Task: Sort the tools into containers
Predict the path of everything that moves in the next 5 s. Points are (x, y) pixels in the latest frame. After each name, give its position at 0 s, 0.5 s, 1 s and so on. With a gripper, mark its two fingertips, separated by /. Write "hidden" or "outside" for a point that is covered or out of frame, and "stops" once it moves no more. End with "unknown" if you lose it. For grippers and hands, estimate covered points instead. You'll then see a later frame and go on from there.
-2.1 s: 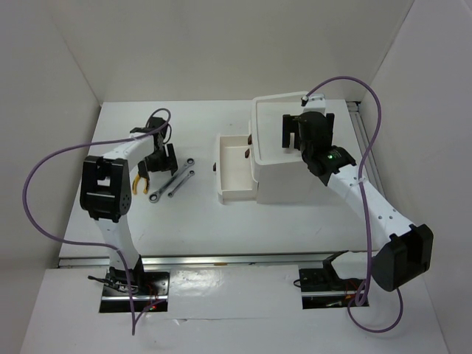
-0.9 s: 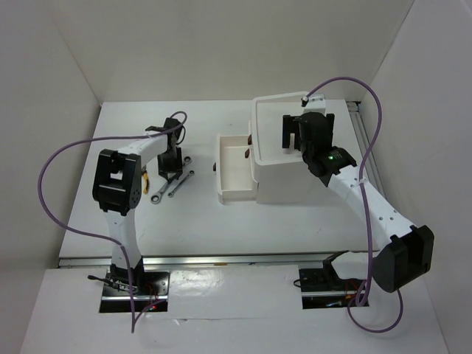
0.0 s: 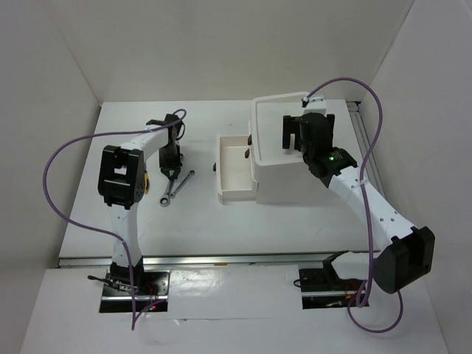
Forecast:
large silver ratchet wrench: (173, 179) (165, 179) (162, 167) (187, 146) (230, 154) (236, 164) stops
small silver ratchet wrench: (182, 184) (182, 184) (182, 184) (182, 184) (182, 184) (182, 184) (182, 184) (182, 184) (183, 184) (201, 165) (231, 164)
robot's left gripper: (169, 181)/(175, 181) (163, 178)/(168, 178) (159, 167)/(164, 166) (182, 147)/(186, 146) (230, 150)/(233, 149) (228, 158)/(244, 154) (172, 157)/(189, 153) (170, 181)/(185, 179) (184, 182)/(184, 182) (194, 175)/(194, 175) (236, 148)/(237, 148)

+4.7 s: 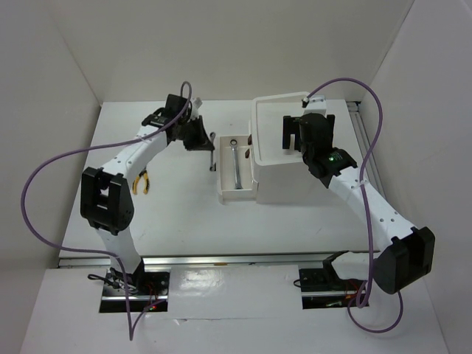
small silver ratchet wrench: (212, 152) (239, 169) (249, 170) (249, 170) hidden hidden hidden hidden hidden hidden hidden
white drawer with brown handle: (237, 168) (237, 168) (237, 168) (242, 168) (262, 167) (269, 167) stops
yellow-handled pliers: (141, 177) hidden (141, 177) (141, 177) (141, 177) (141, 177) (141, 177) (141, 177) (140, 178) (151, 158) (209, 94)
robot's left gripper: (212, 150)/(212, 150) (235, 155)/(243, 153) (201, 154)/(201, 154) (202, 166)/(202, 166) (242, 166)/(242, 166) (240, 173)/(241, 172) (170, 168)/(186, 161) (134, 189)/(151, 183) (139, 189)/(150, 185) (149, 181)/(149, 181) (211, 102)/(211, 102)
robot's right gripper: (289, 134)/(317, 134) (289, 134)/(317, 134) (289, 134)/(317, 134) (289, 134)/(317, 133) (289, 134)/(317, 133) (289, 134)/(317, 133) (289, 134)/(316, 134) (288, 134)/(316, 134) (289, 134)/(316, 133) (290, 137)/(318, 136) (310, 123)/(341, 127)

